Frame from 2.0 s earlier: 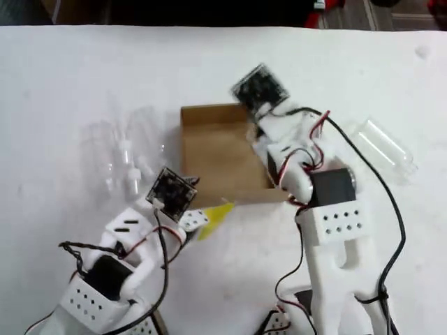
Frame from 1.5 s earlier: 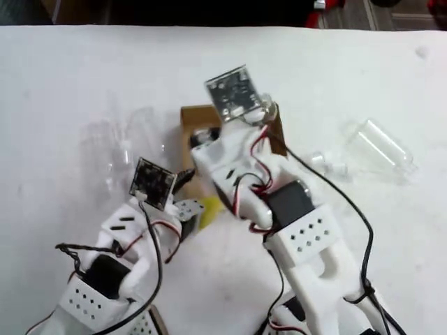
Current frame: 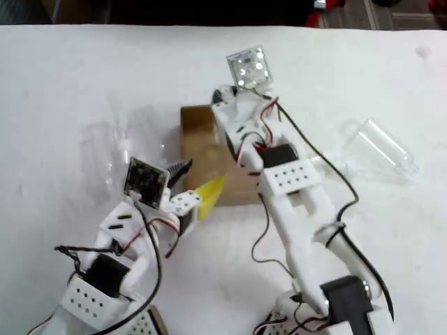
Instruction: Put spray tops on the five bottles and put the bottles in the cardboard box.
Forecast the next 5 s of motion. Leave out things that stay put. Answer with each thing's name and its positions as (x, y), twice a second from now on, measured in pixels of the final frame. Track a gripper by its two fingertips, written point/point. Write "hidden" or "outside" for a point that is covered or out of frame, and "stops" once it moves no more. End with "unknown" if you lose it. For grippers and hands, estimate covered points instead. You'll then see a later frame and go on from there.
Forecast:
clear plastic bottle: (228, 117) (230, 117) (231, 118) (233, 119) (235, 122) stops
right gripper: (216, 91)/(236, 88) (218, 91)/(238, 88) (221, 91)/(241, 88) (223, 91)/(243, 89) (227, 91)/(253, 88) (237, 87)/(267, 85) (299, 95)/(330, 97) (399, 129)/(427, 138) (414, 144)/(436, 160) (410, 150)/(429, 169) (407, 150)/(425, 170)

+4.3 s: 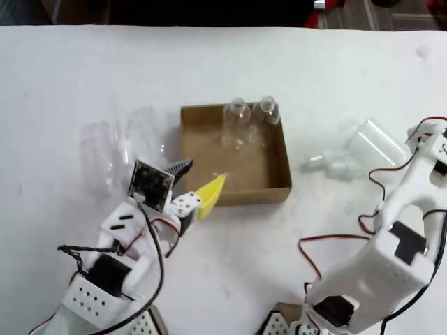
clear plastic bottle: (384, 147) (384, 147) (384, 147) (383, 147) (380, 145) (375, 138) (365, 132) (355, 126) (376, 128) stops
right gripper: (411, 149)/(430, 168) (408, 150)/(427, 169) (405, 150)/(423, 171) (402, 151)/(420, 172) (399, 152)/(416, 173) (397, 144)/(415, 162) (390, 123)/(414, 136) (383, 102)/(412, 110) (376, 105)/(404, 111) (367, 115)/(394, 121) (364, 116)/(391, 123)

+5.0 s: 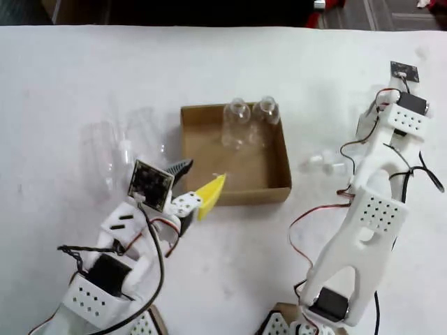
clear plastic bottle: (375, 128) (375, 128) (373, 126) (387, 70) (307, 70) (248, 159) (233, 169) (219, 183) (222, 183) (210, 172) (211, 138)
left gripper: (193, 160)/(226, 174) (193, 160)/(226, 174) (193, 160)/(226, 174) (193, 159)/(226, 174) (193, 159)/(225, 174) (181, 155)/(214, 164) (180, 158)/(219, 170) (179, 157)/(218, 170) (179, 157)/(218, 170) (173, 154)/(213, 165) (155, 145)/(196, 151)
right gripper: (364, 116)/(391, 123) (364, 116)/(389, 122) (360, 118)/(386, 124) (378, 85)/(403, 88) (313, 98)/(335, 82) (258, 179)/(267, 154) (241, 187)/(249, 161) (225, 200)/(234, 173) (223, 200)/(230, 171) (206, 187)/(217, 159) (204, 151)/(222, 130)

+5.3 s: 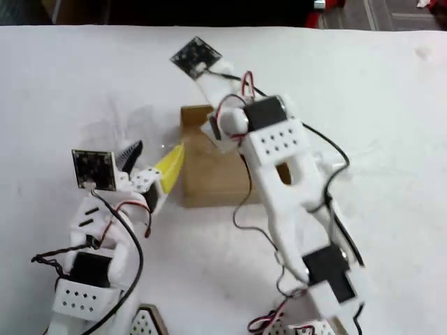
clear plastic bottle: (218, 114) (214, 116) (210, 117) (207, 118) stops
left gripper: (141, 140)/(183, 144) (141, 140)/(183, 144) (141, 140)/(183, 144) (141, 140)/(183, 144) (141, 140)/(183, 144) (139, 147)/(181, 150) (126, 143)/(166, 149) (120, 149)/(160, 159) (126, 150)/(163, 151) (133, 143)/(166, 140) (138, 141)/(172, 137)
right gripper: (205, 124)/(228, 109) (200, 121)/(225, 107) (194, 118)/(222, 104) (189, 116)/(219, 102) (213, 95)/(245, 81) (268, 118)/(303, 107) (292, 159)/(314, 154) (295, 172)/(307, 173) stops

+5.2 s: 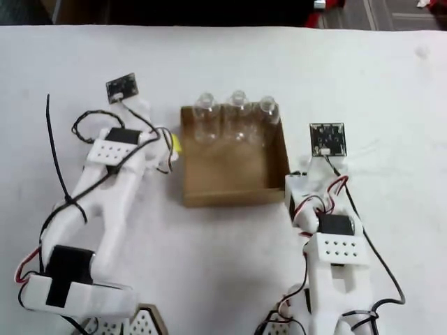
clear plastic bottle: (147, 138) (150, 137) (152, 135) (149, 114) (136, 101) (140, 104) (170, 133) (219, 171) (225, 183) (232, 196) (239, 208)
left gripper: (140, 140)/(174, 135) (147, 146)/(178, 144) (149, 147)/(170, 146) (149, 130)/(169, 131) (127, 132)/(146, 134) (124, 143)/(141, 149) (148, 167)/(163, 181) (187, 186)/(196, 200) (195, 194)/(203, 208) (203, 202)/(210, 215) (211, 209)/(217, 223)
right gripper: (295, 172)/(306, 173) (295, 172)/(306, 173) (295, 172)/(306, 173) (295, 172)/(306, 173) (295, 172)/(306, 173) (296, 172)/(306, 172) (300, 170)/(307, 170) (289, 172)/(295, 171) (280, 172)/(286, 171) (271, 172)/(277, 171) (263, 172)/(268, 171)

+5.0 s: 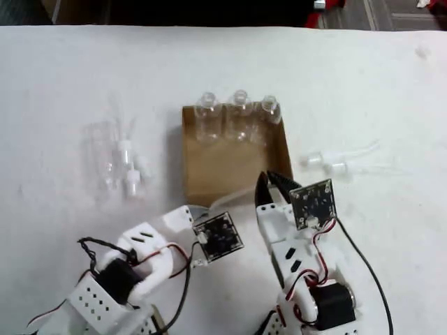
clear plastic bottle: (239, 208) (239, 206) (239, 204) (229, 175) (221, 157) stops
left gripper: (211, 209)/(217, 223) (210, 208)/(216, 222) (211, 207)/(216, 221) (212, 200)/(217, 210) (213, 192)/(219, 200) (225, 178)/(231, 189) (242, 159)/(246, 176) (247, 154)/(250, 173) (246, 155)/(249, 174) (246, 156)/(248, 176) (247, 154)/(250, 172)
right gripper: (263, 172)/(268, 171) (263, 171)/(269, 170) (262, 174)/(268, 172) (263, 178)/(268, 177) (271, 181)/(277, 179) (299, 174)/(305, 174) (334, 165)/(339, 166) (341, 162)/(346, 164) stops

